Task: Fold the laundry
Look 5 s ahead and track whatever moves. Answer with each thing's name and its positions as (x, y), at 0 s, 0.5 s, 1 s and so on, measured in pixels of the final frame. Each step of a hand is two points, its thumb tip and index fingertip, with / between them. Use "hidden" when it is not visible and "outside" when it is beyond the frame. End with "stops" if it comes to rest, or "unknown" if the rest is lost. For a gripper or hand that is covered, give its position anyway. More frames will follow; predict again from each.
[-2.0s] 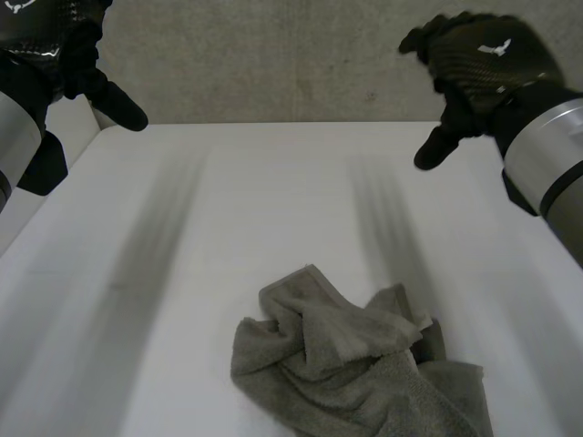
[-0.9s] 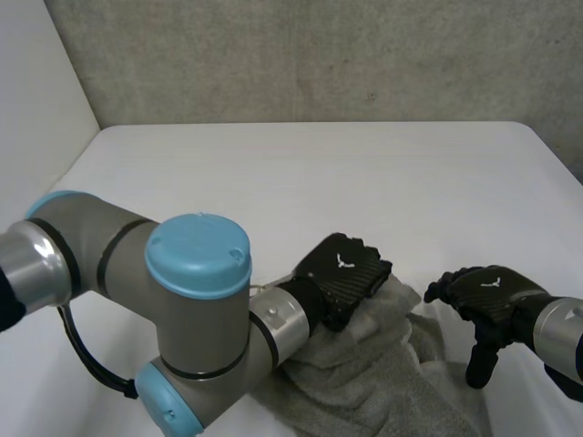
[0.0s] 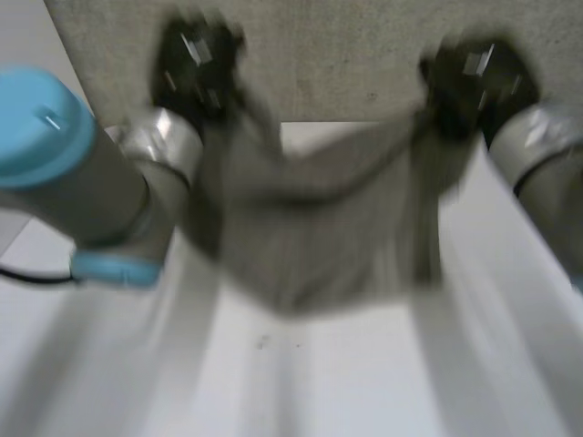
gray towel: (323, 204) (284, 182) (281, 251) (281, 251) (281, 251) (279, 204) (266, 70) (275, 204) (279, 235) (280, 228) (280, 218)
left hand: (234, 84)/(240, 44) (178, 198)/(182, 169) (165, 295)/(186, 208) (217, 282)/(238, 228) (258, 274)/(279, 245) (235, 195)/(246, 185) (144, 46)/(155, 39) (180, 278)/(201, 233) (169, 265)/(194, 213) (151, 233)/(172, 194) (133, 210)/(149, 188)
right hand: (442, 118)/(426, 80) (367, 208)/(351, 182) (368, 283)/(350, 261) (368, 283)/(350, 261) (368, 282)/(350, 260) (372, 200)/(357, 181) (395, 37)/(381, 34) (366, 224)/(348, 204) (359, 275)/(341, 254) (369, 252)/(350, 229) (381, 218)/(361, 194)

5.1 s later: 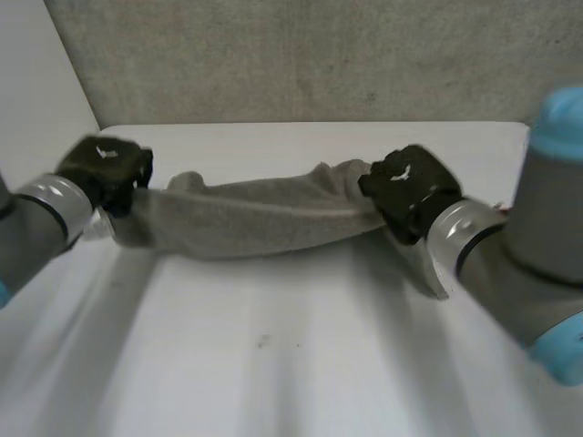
gray towel: (280, 216) (304, 269) (283, 100) (286, 215) (275, 216) (267, 218) (267, 218) (267, 218) (267, 218) (266, 217) (262, 214)
left hand: (129, 206)/(145, 187) (141, 266)/(162, 245) (91, 36)/(103, 32) (126, 213)/(138, 194) (99, 202)/(112, 182) (78, 194)/(91, 174) (81, 196)/(93, 177) (82, 197)/(94, 179) (85, 200)/(96, 182) stops
right hand: (383, 211)/(363, 187) (384, 291)/(357, 270) (422, 44)/(405, 40) (356, 265)/(333, 240) (391, 275)/(364, 243) (417, 280)/(389, 244) (411, 269)/(390, 240) (411, 273)/(390, 241) (408, 269)/(385, 236) (405, 249)/(383, 216) (413, 221)/(396, 193)

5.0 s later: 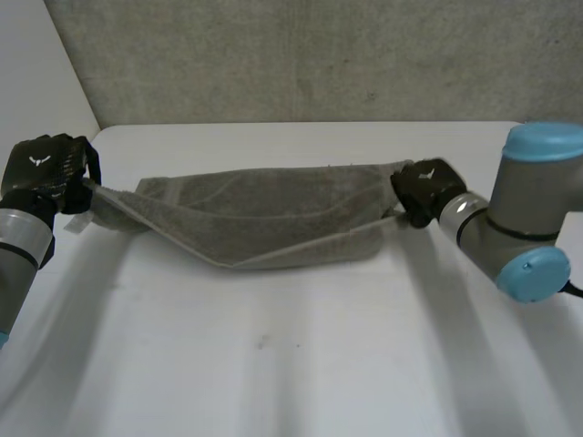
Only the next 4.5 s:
gray towel: (262, 214) (265, 216) (266, 217) (276, 215) (300, 233) (328, 273) (331, 266) (334, 259) (338, 255) (343, 253)
left hand: (86, 202)/(97, 184) (87, 203)/(98, 185) (88, 205)/(99, 187) (94, 215)/(105, 196) (103, 240)/(117, 219) (115, 266)/(132, 237) (132, 238)/(147, 183) (149, 210)/(161, 129) (158, 213)/(169, 123) (162, 237)/(173, 148)
right hand: (413, 221)/(396, 193) (420, 260)/(401, 227) (414, 276)/(394, 241) (444, 258)/(423, 227) (502, 261)/(475, 230) (546, 289)/(510, 252) (531, 261)/(502, 208) (516, 233)/(494, 164) (520, 241)/(501, 180) (535, 275)/(518, 235)

